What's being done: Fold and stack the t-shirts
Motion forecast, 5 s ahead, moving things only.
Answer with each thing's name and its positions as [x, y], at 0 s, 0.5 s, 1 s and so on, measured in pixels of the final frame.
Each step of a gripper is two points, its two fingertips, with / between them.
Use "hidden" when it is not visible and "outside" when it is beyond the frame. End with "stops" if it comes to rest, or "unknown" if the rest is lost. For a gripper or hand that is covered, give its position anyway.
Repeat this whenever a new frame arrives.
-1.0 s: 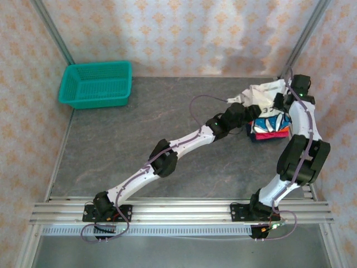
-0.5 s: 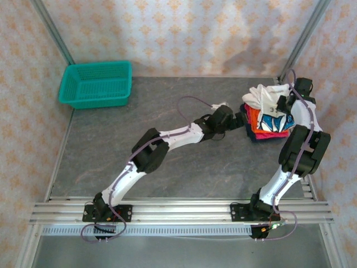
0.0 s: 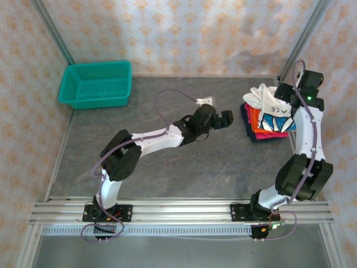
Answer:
white t-shirt with blue print: [273, 108] [273, 108] [273, 108] [273, 108] [273, 108] [272, 108] [270, 109] [271, 108] [272, 106] [273, 101] [274, 97]
stack of folded orange, pink and navy t-shirts: [266, 121] [266, 121] [266, 121] [266, 121] [266, 121] [266, 121] [266, 121] [266, 121] [266, 119] [267, 114] [268, 108]
robot's left gripper: [212, 116]/[230, 114] [196, 124]/[215, 122] [195, 124]/[213, 123] [195, 124]/[213, 123] [195, 125]/[213, 123] [191, 126]/[210, 126] [174, 125]/[193, 125] [111, 126]/[134, 123] [107, 135]/[130, 133] [110, 134]/[132, 133] [96, 139]/[118, 134]
robot's right gripper: [281, 92]/[300, 98] [260, 101]/[267, 103] [264, 97]/[264, 97] [254, 102]/[254, 102] [244, 110]/[249, 111] [255, 92]/[274, 95] [254, 102]/[272, 107] [241, 112]/[261, 117] [243, 128]/[259, 136] [242, 113]/[259, 120] [242, 129]/[261, 134]

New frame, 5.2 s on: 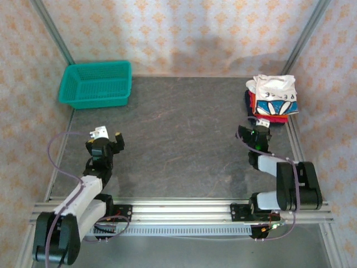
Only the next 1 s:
robot's left gripper: [95, 139]/[116, 134] [107, 126]/[126, 124] [110, 124]/[129, 123]

